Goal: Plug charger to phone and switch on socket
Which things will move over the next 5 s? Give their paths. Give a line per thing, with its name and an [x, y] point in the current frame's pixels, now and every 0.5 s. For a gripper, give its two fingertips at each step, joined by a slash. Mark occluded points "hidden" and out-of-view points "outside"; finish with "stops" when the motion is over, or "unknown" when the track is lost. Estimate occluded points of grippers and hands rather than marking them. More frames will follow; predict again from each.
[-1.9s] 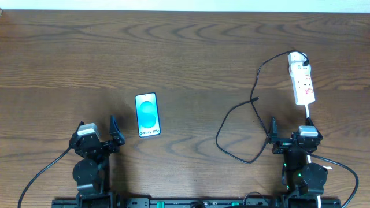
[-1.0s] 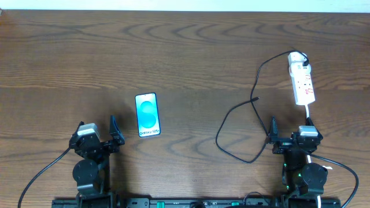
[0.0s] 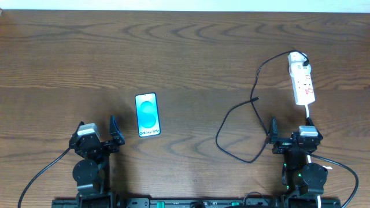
robot's left gripper: [84, 123]/[111, 117] [84, 123]/[111, 117] [82, 123]/[110, 117] [87, 122]/[115, 118] [89, 112]/[118, 110] [100, 93]/[129, 92] [121, 88]/[150, 89] [128, 101]/[154, 102] [127, 106]/[154, 104] [129, 113]/[155, 108] [133, 111]/[158, 108]

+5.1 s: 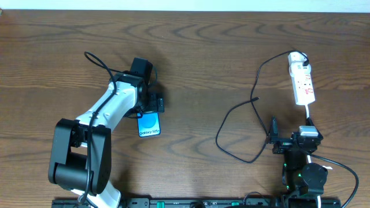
blue-screen smartphone: [148, 115] [148, 115] [148, 115] [148, 115] [149, 115] [149, 116] [151, 120] [164, 119] [183, 119] [195, 114] [198, 112]
robot's left gripper: [133, 110]/[159, 108] [134, 109]/[159, 107] [133, 111]/[158, 108] [136, 113]/[161, 110] [138, 113]/[158, 110] [140, 112]/[158, 110] [141, 115]/[159, 112] [157, 117]/[174, 111] [177, 121]/[191, 111] [191, 115]/[201, 101] [195, 115]/[202, 99]

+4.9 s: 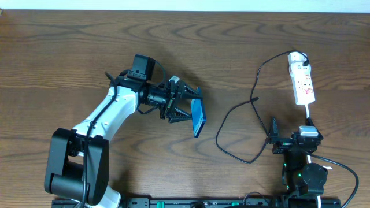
robot's right gripper: [274, 118]/[307, 119] [274, 118]/[307, 119] [274, 118]/[307, 119] [265, 119]/[291, 117] [253, 125]/[267, 121] [257, 121]/[276, 124] [247, 109]/[256, 110] [205, 118]/[222, 121] [181, 112]/[201, 115] [189, 115]/[204, 119] [198, 117]/[203, 119]

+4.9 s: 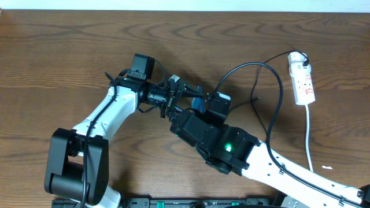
blue-screen smartphone: [199, 111] [200, 112] [209, 112] [237, 111] [251, 105] [214, 87] [191, 93] [187, 96] [188, 96] stops
robot's left gripper: [195, 114]/[202, 97] [195, 114]/[203, 98] [187, 110]/[196, 86] [136, 90]/[136, 72] [109, 112]/[112, 99] [129, 135]/[132, 122] [141, 138]/[137, 127] [133, 122]/[129, 110] [145, 93]/[147, 81] [172, 94]/[174, 77] [184, 97]/[186, 81]
robot's right gripper: [197, 116]/[204, 119] [199, 118]/[199, 118] [209, 119]/[209, 119] [244, 110]/[244, 110] [245, 114]/[245, 114] [216, 88]/[216, 88] [198, 100]/[198, 100] [193, 104]/[193, 104] [195, 104]/[195, 104] [199, 99]/[199, 99] [192, 102]/[192, 102]

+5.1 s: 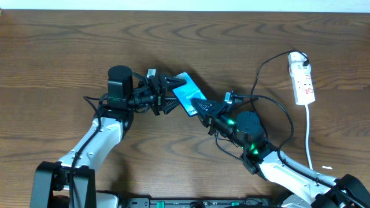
blue-screen smartphone: [189, 94] [189, 94] [189, 94] [189, 92] [189, 93] [189, 91] [179, 96] [175, 99] [173, 101] [171, 104] [171, 104]
robot's left gripper: [184, 96]/[186, 82] [187, 93]/[187, 85] [189, 93]/[190, 87] [192, 93]/[192, 90] [192, 92]/[192, 91] [191, 90]/[192, 90] [181, 95]/[182, 94] [172, 103]/[172, 102] stops
robot's right gripper: [192, 101]/[192, 101] [191, 102]/[191, 102] [192, 101]/[192, 101] [193, 99]/[193, 99] [193, 98]/[193, 99] [190, 101]/[189, 108] [185, 105]/[187, 113] [197, 105]/[204, 113] [229, 104]/[238, 115] [253, 108]/[261, 118] [250, 104]/[254, 112]

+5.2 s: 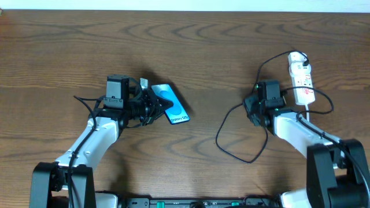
blue-screen smartphone: [171, 104] [171, 104] [172, 99] [172, 85] [169, 76] [170, 75] [172, 72] [173, 70] [175, 71] [177, 72] [178, 72]
black charger cable: [254, 108] [254, 107] [253, 107] [249, 110] [242, 114] [239, 116] stops
robot's left gripper: [171, 104]/[172, 103] [172, 104]/[172, 103] [173, 104]/[174, 104] [173, 82]/[173, 82] [171, 77]/[171, 77] [171, 76]/[171, 76] [175, 71]/[175, 71] [175, 71]/[175, 70] [175, 71]/[175, 71] [181, 74]/[181, 74] [178, 72]/[178, 72]
robot's right gripper: [247, 99]/[251, 108] [245, 100]/[245, 102] [237, 99]/[237, 99] [215, 95]/[215, 95] [190, 129]/[190, 129] [189, 128]/[189, 128] [188, 126]/[188, 126] [188, 124]/[188, 124] stops

